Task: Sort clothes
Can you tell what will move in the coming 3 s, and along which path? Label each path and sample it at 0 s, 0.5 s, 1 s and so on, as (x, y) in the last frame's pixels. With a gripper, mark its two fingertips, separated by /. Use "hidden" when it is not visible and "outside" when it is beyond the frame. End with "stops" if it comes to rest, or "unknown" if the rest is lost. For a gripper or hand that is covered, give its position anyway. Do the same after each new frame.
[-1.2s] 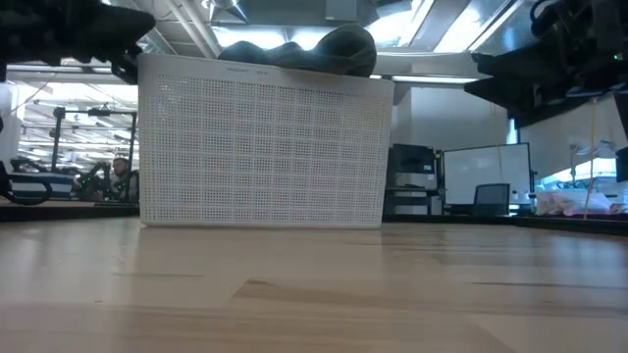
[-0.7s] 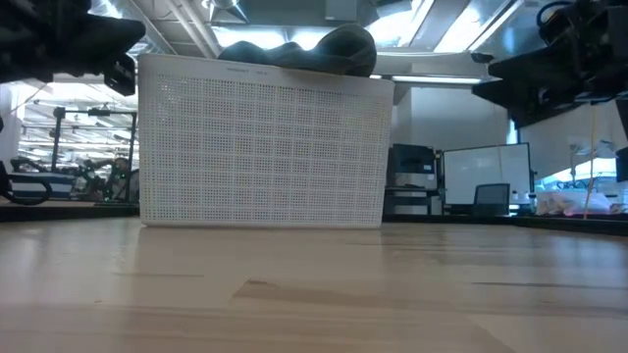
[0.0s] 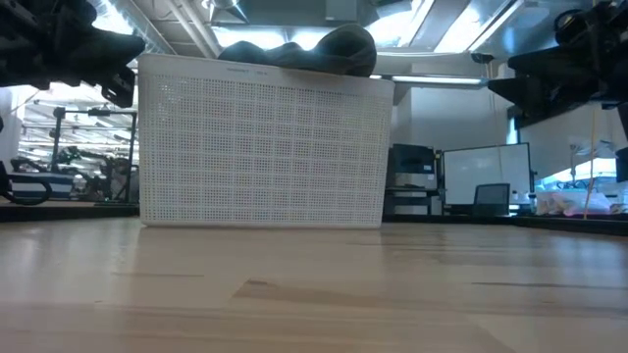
left gripper: (144, 41)/(144, 45) (148, 52)/(148, 56) (152, 63)/(152, 67) stops

